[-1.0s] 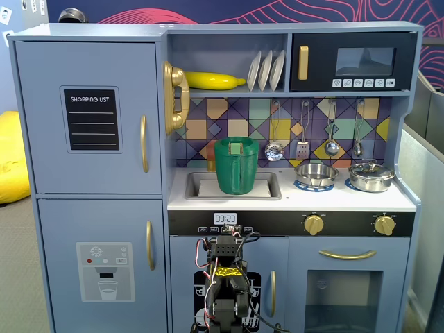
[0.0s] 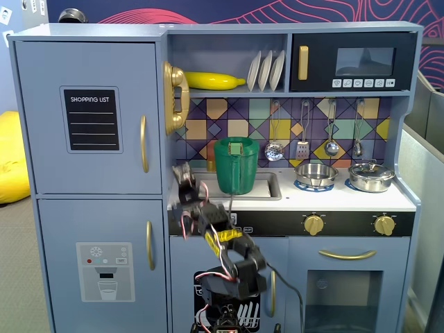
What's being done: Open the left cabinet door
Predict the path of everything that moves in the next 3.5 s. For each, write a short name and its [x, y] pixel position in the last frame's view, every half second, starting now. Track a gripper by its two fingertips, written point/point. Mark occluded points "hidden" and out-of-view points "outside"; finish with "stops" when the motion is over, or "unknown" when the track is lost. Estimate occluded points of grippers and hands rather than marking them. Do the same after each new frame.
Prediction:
blue cabinet door with shopping list: [91, 117] [91, 118] [90, 118] [87, 122] [84, 125] [85, 124] [57, 134] [42, 139]
gripper: [181, 206]/[180, 207] [160, 151]/[155, 153] [139, 142]/[133, 144] [122, 152]/[116, 155] [159, 153]/[156, 154] [147, 146]/[146, 146] [91, 177]/[85, 183] [175, 183]/[171, 184]

